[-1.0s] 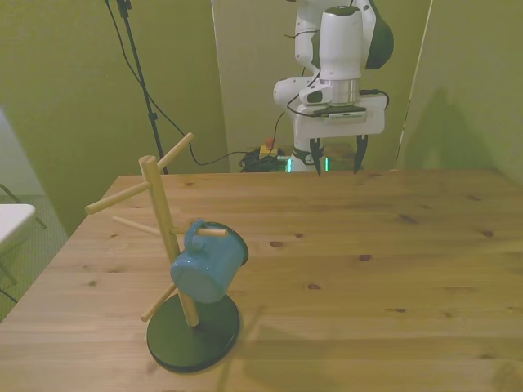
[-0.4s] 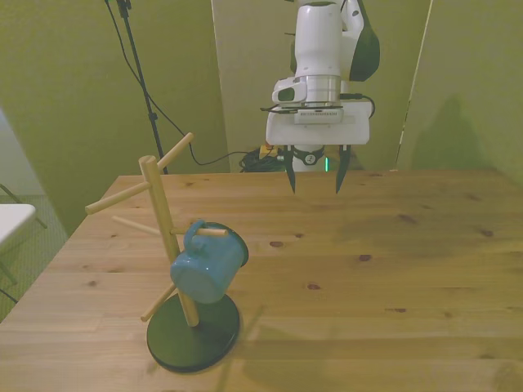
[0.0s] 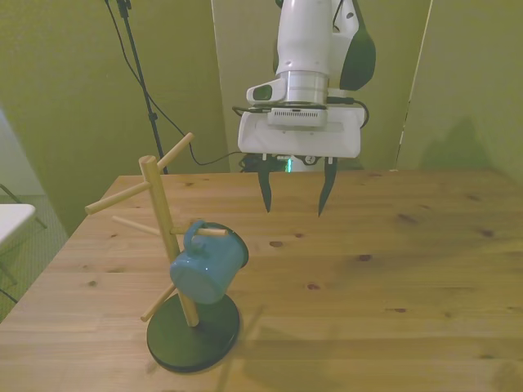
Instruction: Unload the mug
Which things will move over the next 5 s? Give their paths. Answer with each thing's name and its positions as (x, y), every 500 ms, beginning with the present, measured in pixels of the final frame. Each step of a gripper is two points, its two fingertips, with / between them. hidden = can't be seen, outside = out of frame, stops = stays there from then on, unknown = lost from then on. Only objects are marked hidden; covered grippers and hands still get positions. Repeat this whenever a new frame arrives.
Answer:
blue enamel mug: (209, 261) (209, 261) (209, 261) (209, 262) (208, 262) (208, 262) (207, 264) (210, 264) (217, 257) (235, 249) (295, 257)
gripper: (273, 208)/(318, 211) (263, 216)/(310, 222) (239, 243)/(288, 255) (226, 245)/(275, 263) (206, 264)/(252, 287) (213, 270)/(254, 290) (225, 276)/(247, 286) (237, 277)/(241, 279) (245, 267)/(246, 267) (262, 256)/(262, 256) (311, 251)/(311, 251)

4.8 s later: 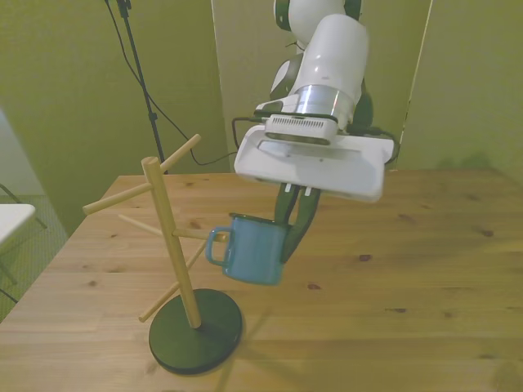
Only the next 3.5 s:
blue enamel mug: (251, 249) (360, 269) (345, 256) (330, 243) (318, 234) stops
gripper: (285, 255)/(285, 255) (396, 271)/(396, 271) (388, 214)/(388, 214) (349, 220)/(349, 220) (338, 236)/(338, 236) stops

